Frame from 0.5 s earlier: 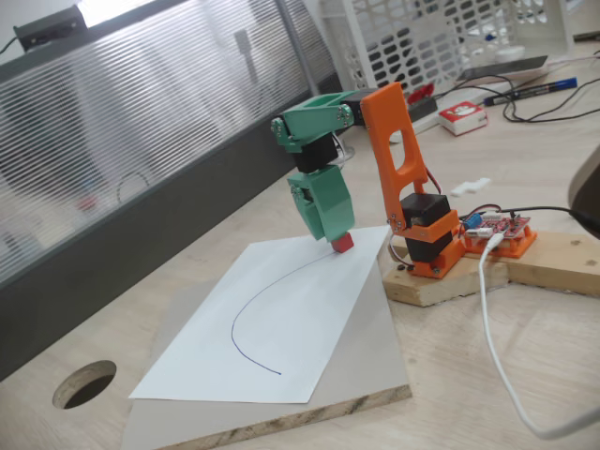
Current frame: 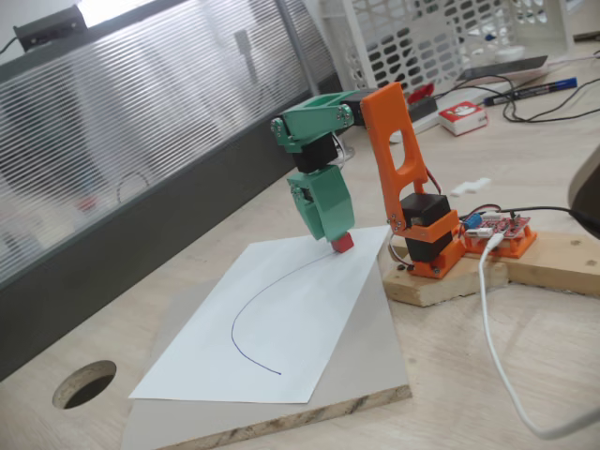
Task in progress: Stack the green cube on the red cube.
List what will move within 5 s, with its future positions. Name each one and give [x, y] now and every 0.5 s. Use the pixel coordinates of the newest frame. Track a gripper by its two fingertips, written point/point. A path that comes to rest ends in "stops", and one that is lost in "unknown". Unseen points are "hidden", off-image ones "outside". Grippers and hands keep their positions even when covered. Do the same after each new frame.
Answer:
green robot gripper: [318, 239]/[331, 241] [319, 237]/[332, 239] [320, 235]/[333, 237] [321, 233]/[334, 235] [320, 232]/[333, 234] [318, 223]/[331, 225] [316, 213]/[329, 215] [312, 204]/[324, 206] [318, 206]/[327, 207] [324, 206]/[327, 207] [324, 205]/[327, 206]

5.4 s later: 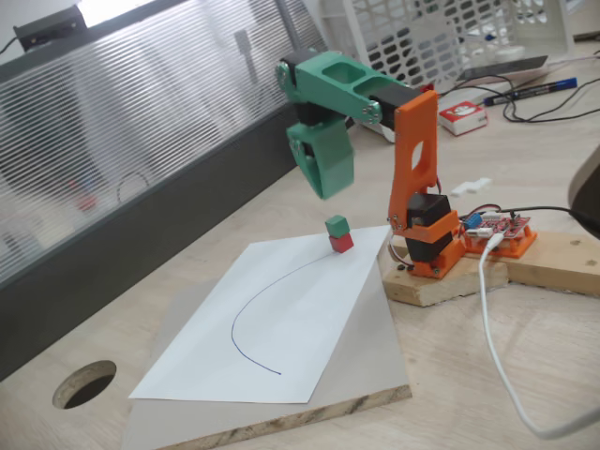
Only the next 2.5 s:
green robot gripper: [322, 199]/[325, 200] [356, 233]/[360, 234] [380, 256]/[384, 257] [384, 261]/[388, 261] stops

